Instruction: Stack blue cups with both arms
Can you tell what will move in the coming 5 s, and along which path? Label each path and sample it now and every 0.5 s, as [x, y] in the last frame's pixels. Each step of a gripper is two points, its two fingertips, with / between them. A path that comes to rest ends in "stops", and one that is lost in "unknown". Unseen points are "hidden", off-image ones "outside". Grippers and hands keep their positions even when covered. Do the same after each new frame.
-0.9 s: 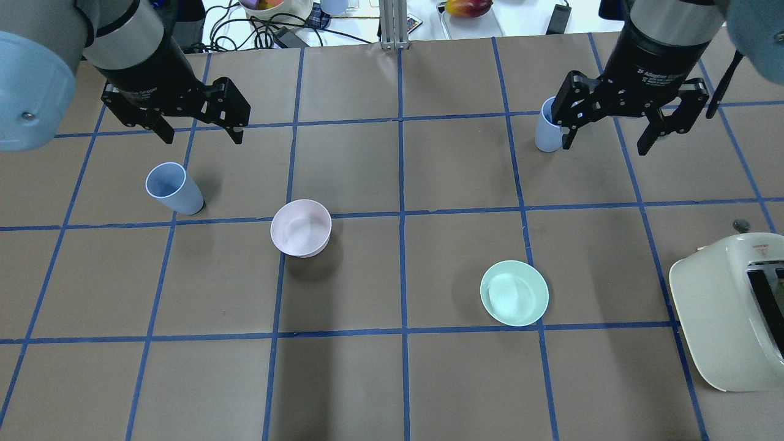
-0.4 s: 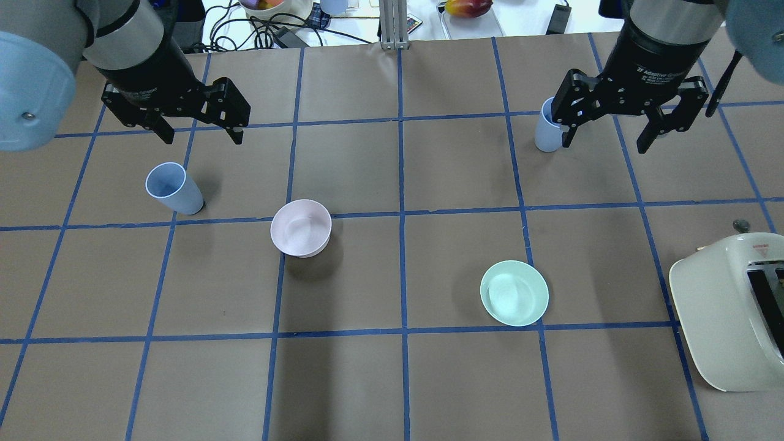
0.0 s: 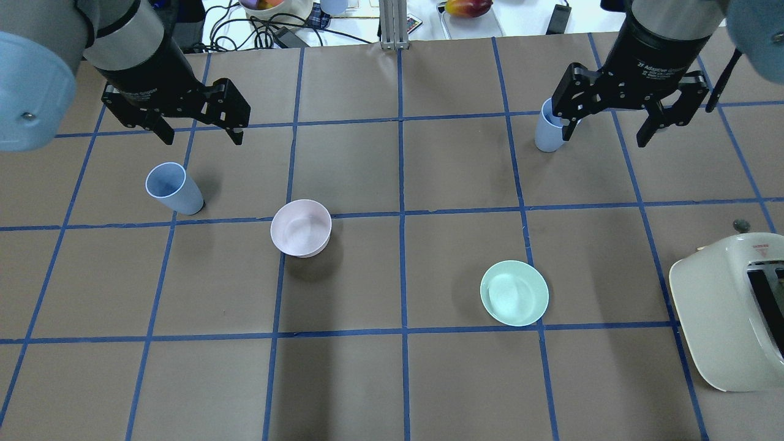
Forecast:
blue cup: [174, 189] [174, 189] [174, 189] [174, 189] [174, 189] [174, 189] [178, 183] [199, 156] [247, 146] [326, 154] [394, 160]
blue cup: [557, 125] [557, 125] [557, 125] [557, 125] [557, 125] [557, 125] [557, 125] [557, 125] [560, 122] [567, 115] [565, 110]
robot's left gripper: [175, 139]/[238, 139] [174, 139]/[237, 139] [173, 138]/[235, 137] [173, 128]/[233, 125] [169, 138]/[217, 133] [173, 179]/[215, 173] [191, 189]/[207, 187] [202, 164]/[205, 164] [288, 127]/[290, 126] [392, 150]/[394, 149] [411, 156]/[414, 156]
robot's right gripper: [566, 137]/[634, 143] [567, 132]/[634, 138] [563, 130]/[628, 135] [560, 118]/[623, 123] [569, 87]/[624, 85] [570, 87]/[616, 81] [562, 104]/[605, 100] [561, 118]/[597, 114] [575, 122]/[580, 121] [583, 115]/[585, 115] [590, 105]/[592, 105]

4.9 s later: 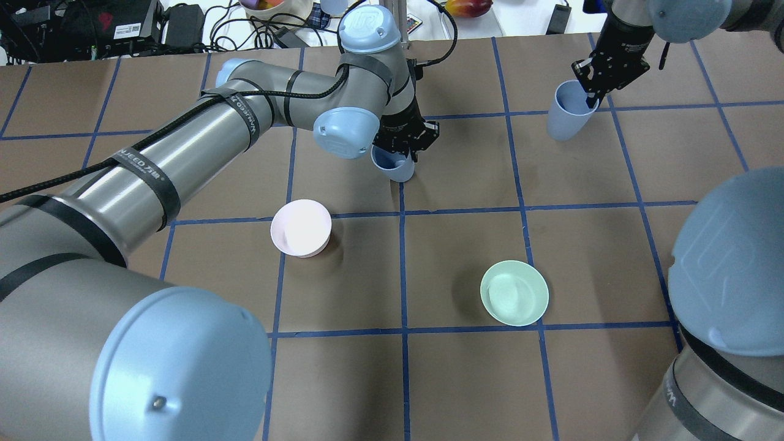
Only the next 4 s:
blue cup: [572, 109] [523, 113] [474, 116] [423, 121] [406, 122] [403, 123] [403, 127] [399, 137] [400, 140]
robot's left gripper: [411, 157]/[413, 156] [385, 142]/[421, 138] [304, 149]/[360, 144] [241, 151]/[300, 148] [226, 142]/[284, 140] stops
robot's right gripper: [590, 105]/[592, 105] [576, 105]/[578, 105] [506, 110]/[508, 110] [442, 120]/[444, 120] [425, 121]/[428, 121] [424, 123]/[426, 124] [423, 127]/[426, 128] [413, 122]/[440, 125] [447, 93]/[498, 100]

